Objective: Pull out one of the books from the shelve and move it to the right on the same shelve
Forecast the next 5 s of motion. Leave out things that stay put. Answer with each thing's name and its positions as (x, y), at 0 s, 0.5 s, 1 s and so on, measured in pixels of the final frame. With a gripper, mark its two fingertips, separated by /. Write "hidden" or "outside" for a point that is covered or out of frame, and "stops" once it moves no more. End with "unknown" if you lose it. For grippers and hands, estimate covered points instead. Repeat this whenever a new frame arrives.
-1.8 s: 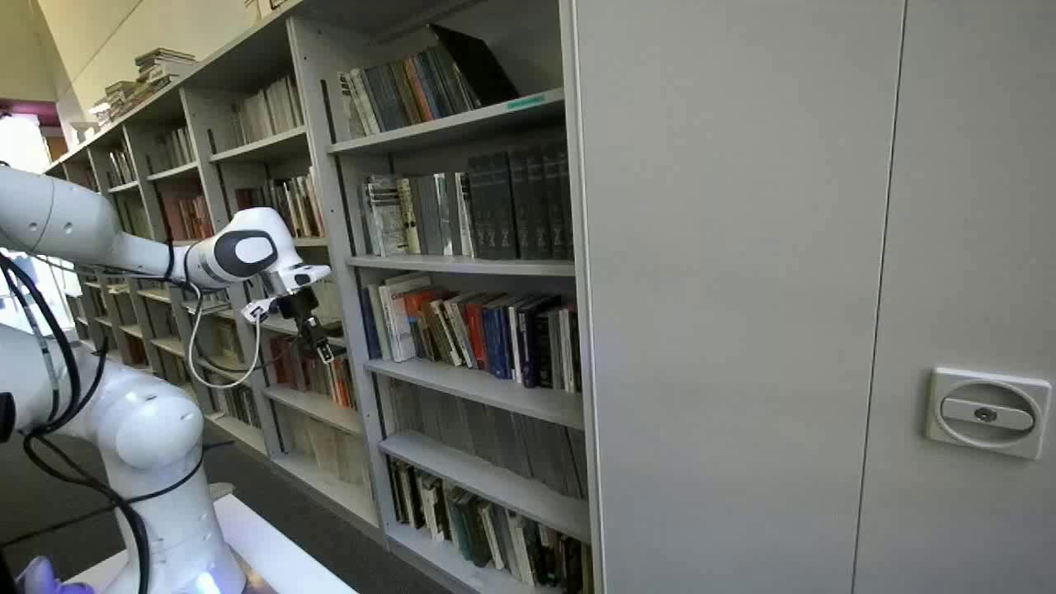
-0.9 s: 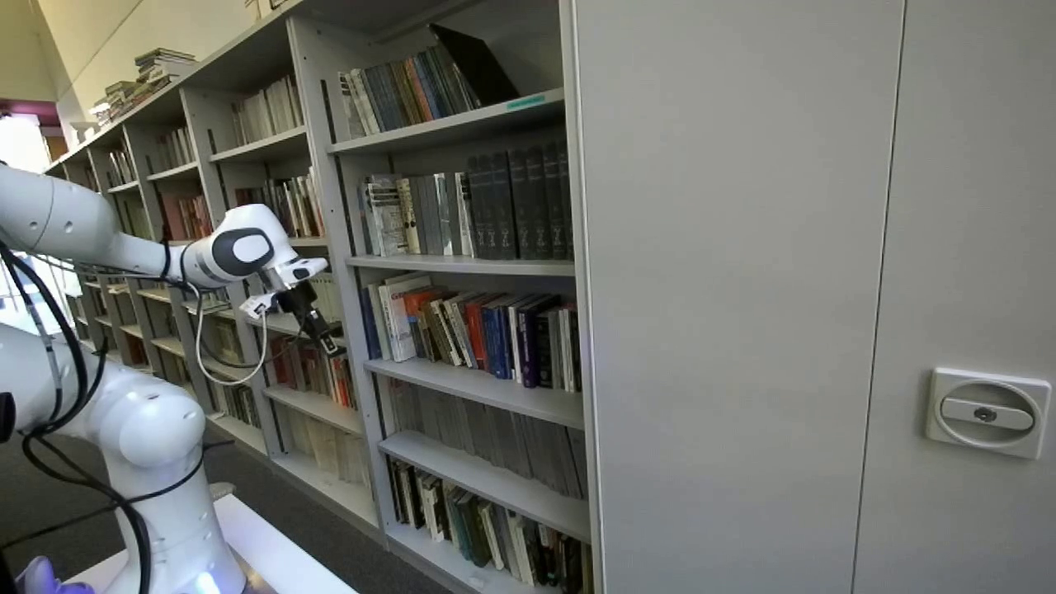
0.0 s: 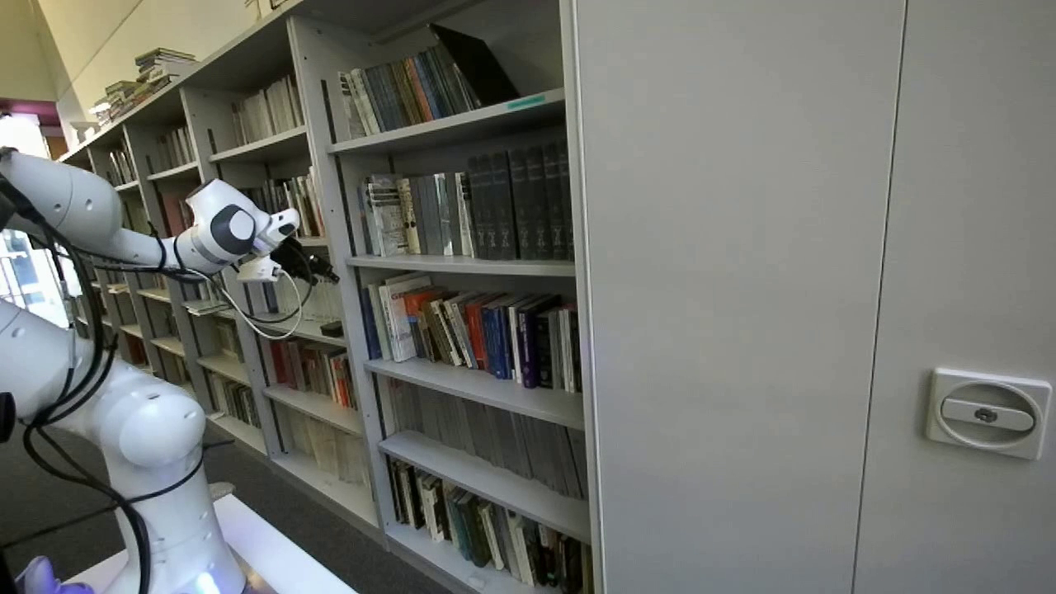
gripper: (338, 280)/(318, 281) (338, 280)/(318, 282) (345, 265)/(324, 268) (348, 252)/(326, 257) (349, 254)/(327, 259) (361, 242)/(339, 247) (369, 227)/(347, 233) (383, 222)/(364, 228) (386, 227)/(368, 231) (393, 219)/(377, 224) (392, 218)/(377, 223)

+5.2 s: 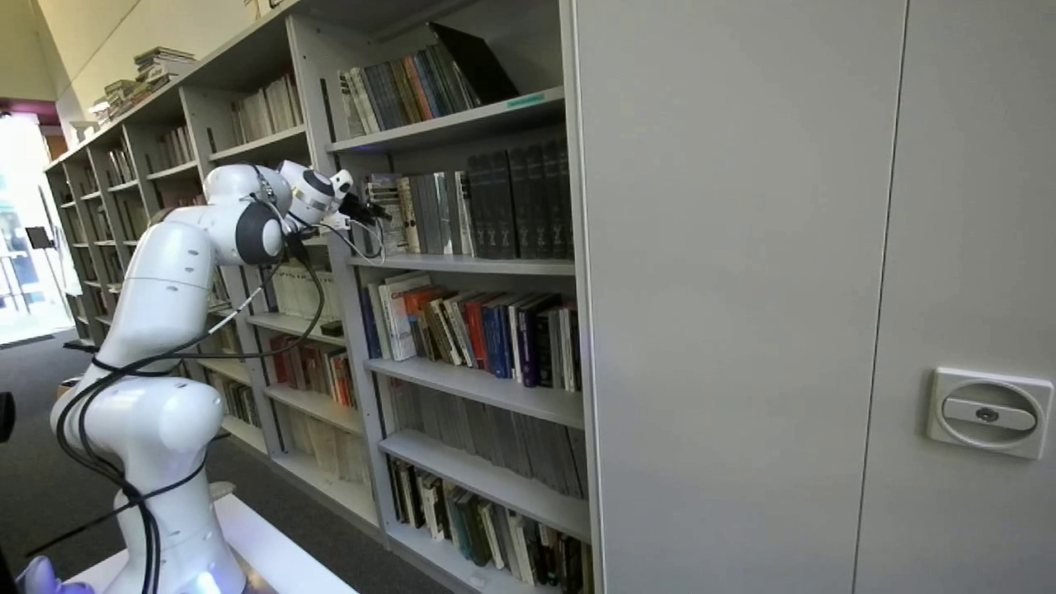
gripper: (391, 219)/(376, 223) (390, 217)/(374, 219) (392, 213)/(376, 215) (395, 208)/(379, 210) (403, 206)/(387, 208) (406, 205)/(391, 207) (380, 214)/(362, 216) (367, 212)/(347, 214) (378, 215)/(360, 219) (385, 221)/(367, 226) (384, 224)/(371, 227)

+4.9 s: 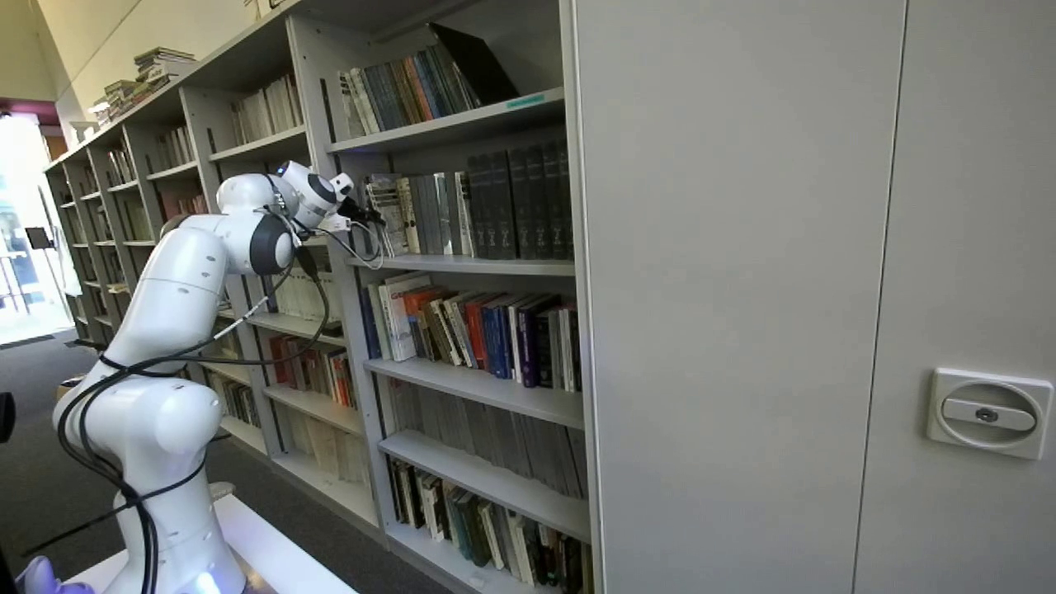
gripper: (385, 224)/(369, 227) (384, 224)/(372, 227) (377, 216)/(359, 221) (366, 224)/(347, 229) (361, 230)/(342, 235) (367, 232)/(349, 236) (370, 234)/(360, 235) (372, 231)/(359, 233) (376, 233)/(363, 235) stops

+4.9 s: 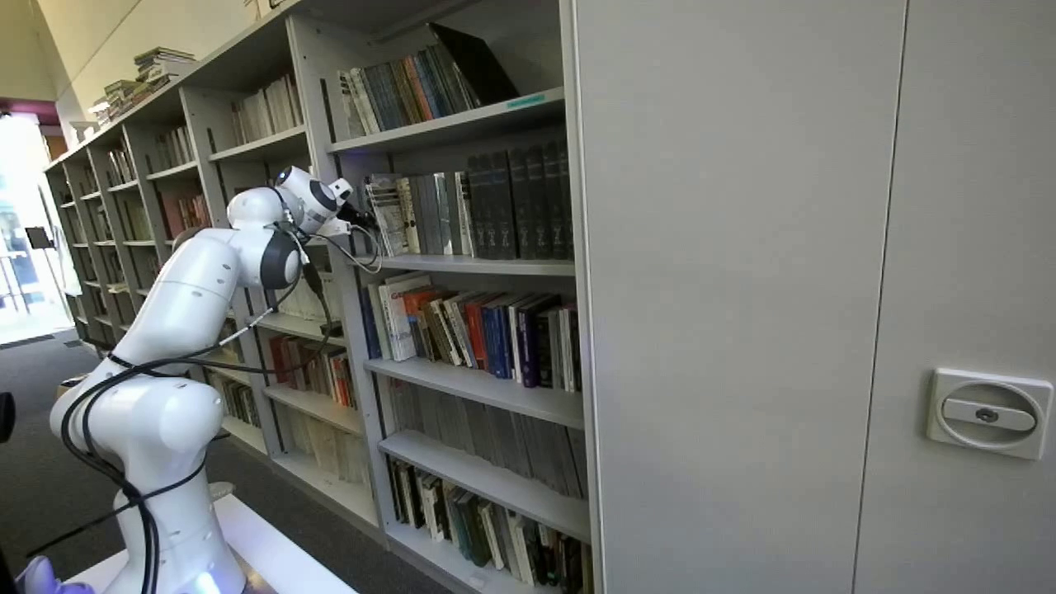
gripper: (379, 229)/(368, 232) (380, 228)/(380, 228) (382, 227)/(378, 228) (386, 221)/(371, 225) (390, 216)/(372, 221) (393, 215)/(377, 220) (392, 217)/(386, 219) (390, 218)/(388, 219) (380, 220)/(378, 221) (361, 223)/(360, 223) (357, 224)/(355, 224)

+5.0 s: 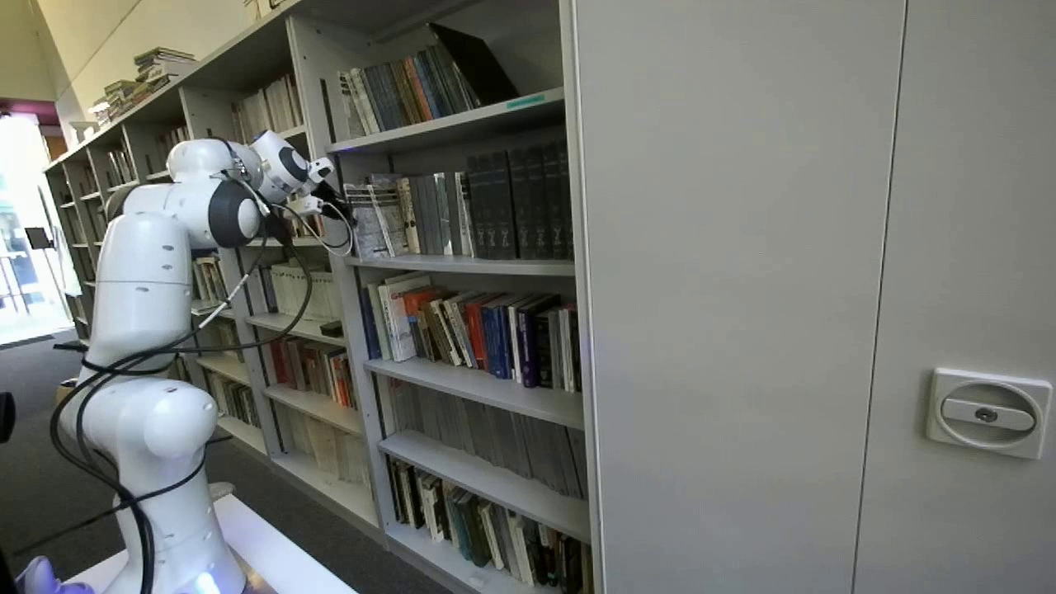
white paperback book: (371, 219) (367, 221) (371, 220) (379, 219) (393, 219) (405, 219) (413, 216) (420, 213) (425, 213) stops
gripper: (357, 224)/(355, 224) (352, 225)/(350, 226) (358, 223)/(357, 223) (366, 222)/(365, 222) (374, 223)/(374, 223) (383, 221)/(383, 221) (390, 218)/(389, 218) (396, 214)/(396, 214) (399, 217)/(399, 217) stops

